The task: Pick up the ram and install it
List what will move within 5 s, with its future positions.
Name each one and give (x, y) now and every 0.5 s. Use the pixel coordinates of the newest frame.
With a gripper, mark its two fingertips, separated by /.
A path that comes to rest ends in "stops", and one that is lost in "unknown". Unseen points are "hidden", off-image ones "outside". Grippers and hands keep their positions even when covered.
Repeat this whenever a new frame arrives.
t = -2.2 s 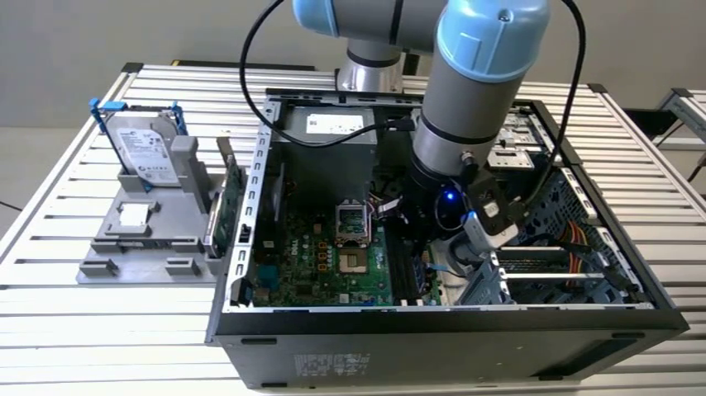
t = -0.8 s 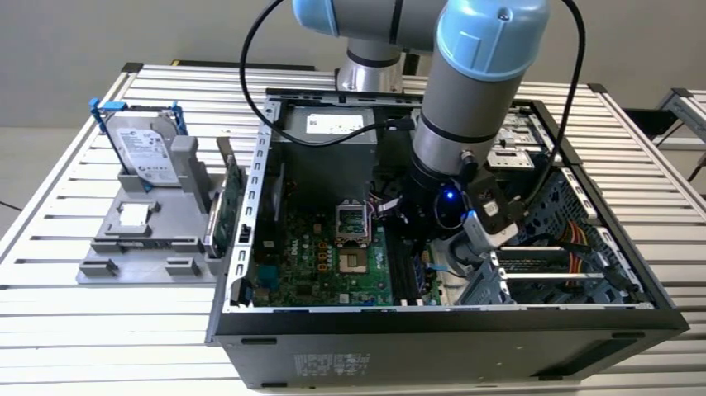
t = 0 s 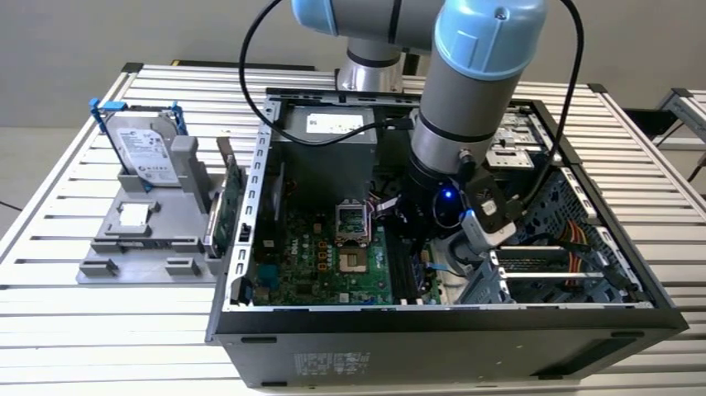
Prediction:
gripper: (414, 250)/(414, 250) (413, 252)/(413, 252) (412, 253)/(412, 253) (412, 254)/(412, 254) (444, 248)/(384, 249) (445, 246)/(385, 246) (449, 238)/(386, 238) (417, 241)/(417, 241) (418, 239)/(418, 239) stops

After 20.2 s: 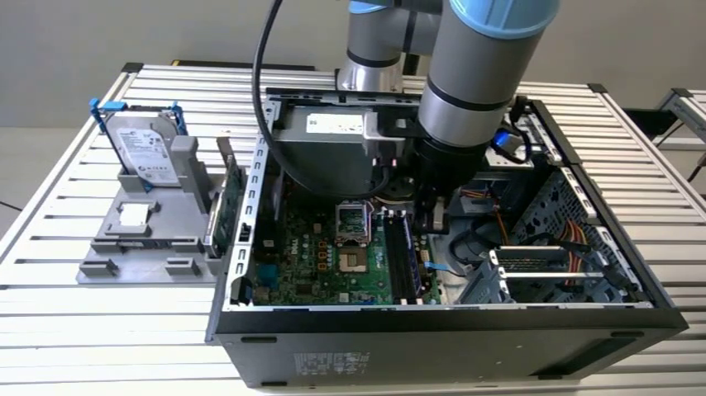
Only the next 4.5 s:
gripper: (417, 230)/(417, 230) (417, 232)/(417, 232) (416, 233)/(416, 233) (416, 234)/(416, 234) (415, 236)/(415, 236) (414, 238)/(414, 238) (413, 241)/(413, 241) stops

